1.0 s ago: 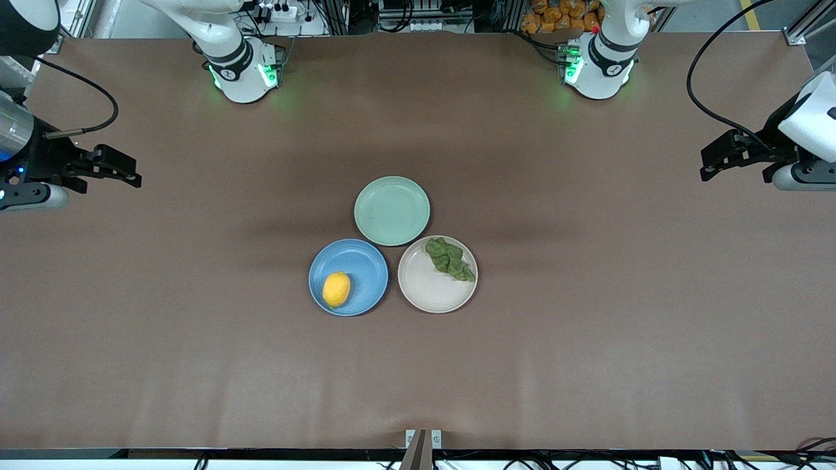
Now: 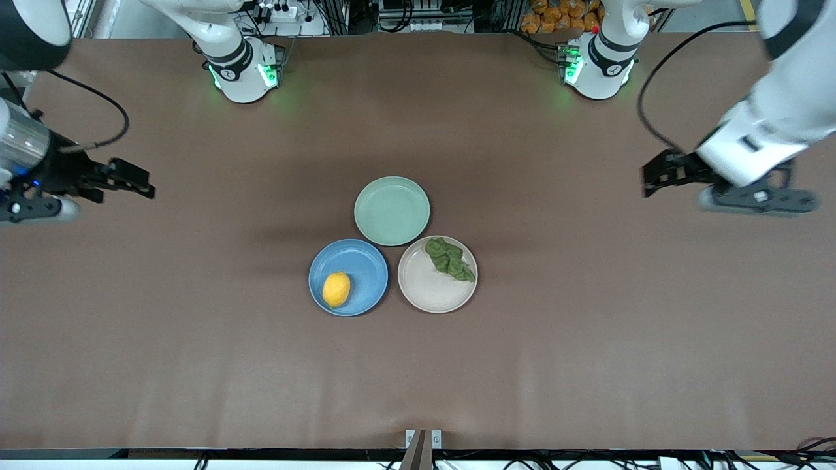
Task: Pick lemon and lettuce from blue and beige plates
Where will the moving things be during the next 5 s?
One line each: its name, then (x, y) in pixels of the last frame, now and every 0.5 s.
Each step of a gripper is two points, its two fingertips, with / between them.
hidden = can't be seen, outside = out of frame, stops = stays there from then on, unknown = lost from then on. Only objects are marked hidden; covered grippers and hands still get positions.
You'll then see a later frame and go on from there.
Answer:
yellow lemon: (337, 290) (337, 290) (337, 290) (337, 290) (337, 290) (338, 292) (307, 294) (242, 291) (197, 280) (194, 275) (198, 272)
green lettuce leaf: (449, 259) (449, 259) (449, 259) (449, 259) (449, 259) (449, 259) (449, 259) (449, 261) (477, 268) (519, 276) (563, 285)
robot's left gripper: (645, 194)/(699, 199) (519, 222)/(566, 227) (446, 245)/(485, 254) (429, 253)/(465, 262) (429, 251)/(463, 260) (430, 251)/(463, 259) (432, 250)/(457, 256) (441, 255)/(448, 257) (466, 260)/(467, 260) (568, 272)/(569, 272) (612, 287)/(613, 287)
robot's right gripper: (107, 199)/(154, 195) (200, 262)/(239, 265) (276, 275)/(311, 284) (309, 281)/(340, 290) (326, 283)/(356, 293) (335, 283)/(356, 290) (306, 279)/(329, 288) (237, 279)/(260, 284) (188, 272)/(211, 271) (183, 268)/(204, 265) (187, 264)/(208, 261)

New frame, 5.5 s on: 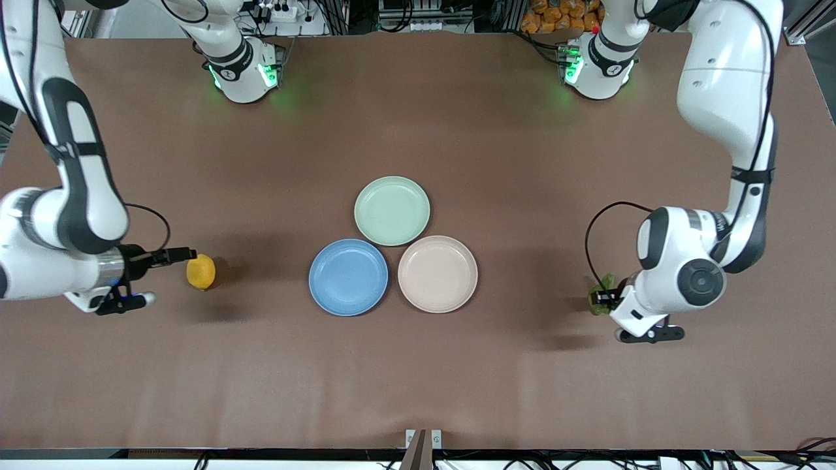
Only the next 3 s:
robot's left gripper: (599, 300)/(624, 298) (642, 284)/(688, 279) (676, 231)/(730, 227) (685, 205)/(741, 202) (681, 204)/(738, 201) (696, 205)/(753, 201) (700, 202)/(756, 197)
robot's right gripper: (164, 261)/(195, 254) (112, 241)/(153, 232) (85, 177)/(135, 170) (97, 177)/(146, 170) (99, 173)/(149, 166) (96, 169)/(145, 163) (91, 170)/(142, 164)

